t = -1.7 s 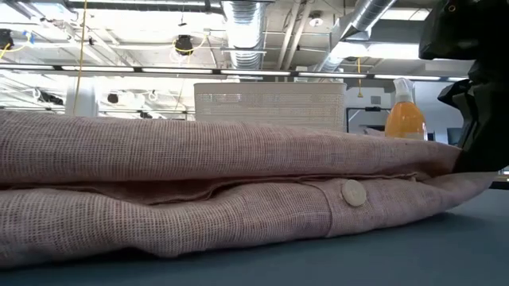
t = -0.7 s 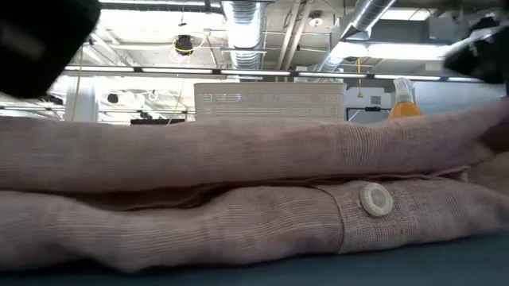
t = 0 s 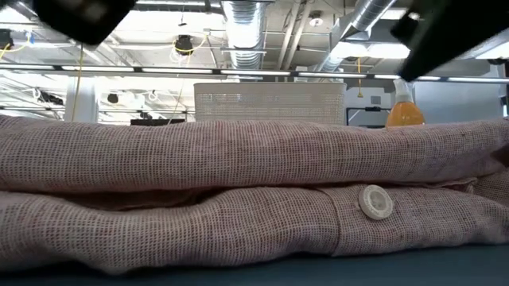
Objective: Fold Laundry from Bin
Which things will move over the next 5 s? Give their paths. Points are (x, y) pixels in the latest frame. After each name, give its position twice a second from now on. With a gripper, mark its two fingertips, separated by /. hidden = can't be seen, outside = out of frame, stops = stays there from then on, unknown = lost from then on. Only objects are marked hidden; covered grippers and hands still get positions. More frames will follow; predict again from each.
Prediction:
pink button-up shirt: (253, 191) (253, 196) (253, 202) (253, 201) (253, 199) (251, 194) (251, 195) (251, 195) (251, 197) (251, 200) (254, 200)
robot's left gripper: outside outside outside (104, 68)/(104, 68) (65, 176)/(65, 176) (43, 173)/(43, 173) (88, 85)/(79, 81) (110, 100)/(77, 86) (102, 163)/(63, 154) (140, 212)/(109, 207) (133, 215)/(100, 210)
robot's right gripper: (423, 69)/(417, 73) outside (480, 94)/(477, 96) (302, 124)/(302, 124) (305, 193)/(305, 193) (307, 121)/(308, 122) (353, 94)/(370, 118) (340, 146)/(376, 186) (344, 148)/(358, 166) (380, 127)/(392, 141) (386, 162)/(417, 202)

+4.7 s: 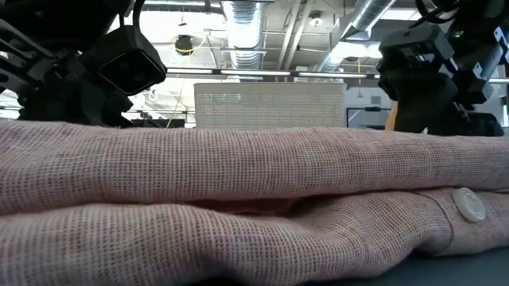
pink button-up shirt: (251, 202) (255, 199) (259, 197) (268, 192) (297, 178) (325, 163) (344, 154) (349, 151) stops
robot's left gripper: (138, 211)/(106, 207) (132, 216)/(99, 211) (125, 193)/(90, 181) (218, 76)/(201, 55) (337, 150)/(341, 148) (354, 182)/(362, 188) (272, 126)/(273, 126) (263, 170)/(270, 170) (270, 157)/(277, 155) (279, 118)/(289, 110) (377, 168)/(405, 170)
robot's right gripper: (394, 149)/(418, 171) (378, 158)/(403, 200) (382, 155)/(383, 158) (380, 85)/(380, 88) (368, 46)/(369, 49) (368, 43)/(368, 46) (370, 47)/(370, 50) (364, 44)/(364, 47) (362, 46)/(363, 49) (366, 49)/(366, 52) (363, 52)/(363, 55)

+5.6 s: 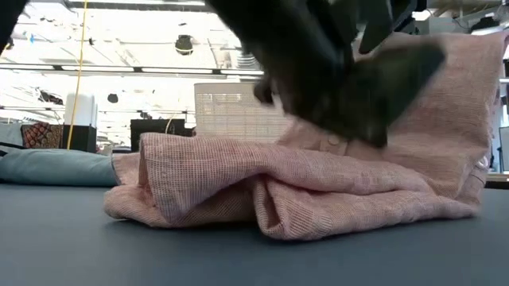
pink button-up shirt: (344, 153) (342, 153) (344, 153) (343, 149) (360, 142) (394, 137) (393, 138) (376, 138) (353, 139) (333, 143) (325, 151)
robot's left gripper: (360, 137)/(385, 145) (401, 155)/(439, 162) (415, 171)/(449, 177) (244, 94)/(253, 96) (268, 176)/(280, 171) (354, 179)/(372, 177) (282, 91)/(290, 85) (190, 154)/(193, 148) (190, 166)/(192, 163) (190, 166)/(191, 164) (186, 145)/(185, 142)
robot's right gripper: (363, 52)/(363, 54) (361, 49)/(362, 51) (361, 47)/(362, 50) (362, 48)/(363, 51) (348, 31)/(348, 34) (353, 1)/(354, 5) (365, 22)/(365, 26) (321, 72)/(322, 75) (258, 121)/(262, 124) (209, 52)/(228, 80) (252, 49)/(270, 63)

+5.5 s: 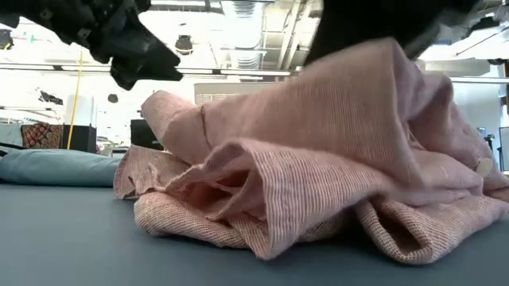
pink button-up shirt: (318, 159) (308, 189) (322, 198) (327, 192) (329, 185) (331, 178) (335, 173) (338, 170) (338, 170) (338, 170) (328, 171)
robot's left gripper: (184, 75)/(182, 63) (196, 137)/(191, 126) (162, 191)/(156, 191) (196, 107)/(192, 100) (195, 183)/(189, 180) (214, 170)/(223, 160) (200, 82)/(204, 68) (177, 118)/(182, 96) (170, 160)/(184, 119) (189, 188)/(211, 149) (206, 186)/(229, 153)
robot's right gripper: (296, 119)/(305, 119) (325, 222)/(325, 220) (378, 275)/(376, 271) outside outside (404, 162)/(403, 161) (396, 77)/(395, 79) (438, 94)/(442, 109) (431, 116)/(446, 156) (422, 145)/(443, 183) (390, 163)/(411, 201)

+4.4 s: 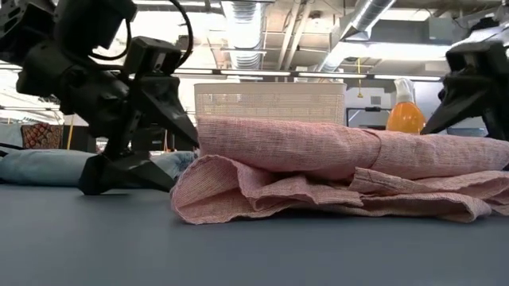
pink button-up shirt: (340, 170) (330, 171) (301, 151) (267, 125) (204, 109) (131, 106) (108, 124) (109, 133) (110, 136) stops
robot's left gripper: (184, 189)/(205, 148) (206, 181)/(228, 147) (217, 187)/(232, 166) (233, 111)/(233, 110) (186, 63)/(186, 63) (140, 75)/(140, 75) (111, 106)/(111, 106) (106, 127)/(108, 128) (89, 87)/(98, 90) (120, 121)/(127, 120) (114, 129)/(119, 128)
robot's right gripper: (423, 133)/(441, 172) (398, 160)/(418, 199) (388, 169)/(396, 184) (347, 98)/(348, 102) (269, 52)/(270, 55) (177, 68)/(178, 70) (161, 115)/(162, 117) (175, 126)/(184, 131) (185, 95)/(200, 104) (170, 103)/(173, 104) (163, 143)/(164, 144)

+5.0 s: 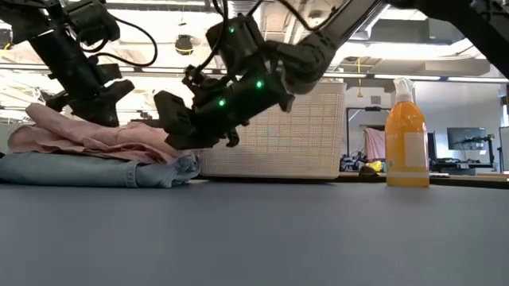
robot's left gripper: (114, 129)/(119, 128) (116, 111)/(119, 110) (83, 135)/(86, 135) (94, 117)/(97, 116) (77, 124)/(80, 124) (137, 72)/(139, 69) (166, 56)/(164, 52) (176, 70)/(174, 69) stops
robot's right gripper: (163, 143)/(164, 144) (192, 104)/(193, 104) (198, 140)/(199, 140) (183, 93)/(183, 93) (168, 123)/(169, 123) (240, 25)/(241, 26) (266, 75)/(270, 78) (251, 122)/(267, 129) (254, 160)/(265, 163) (257, 77)/(258, 78) outside

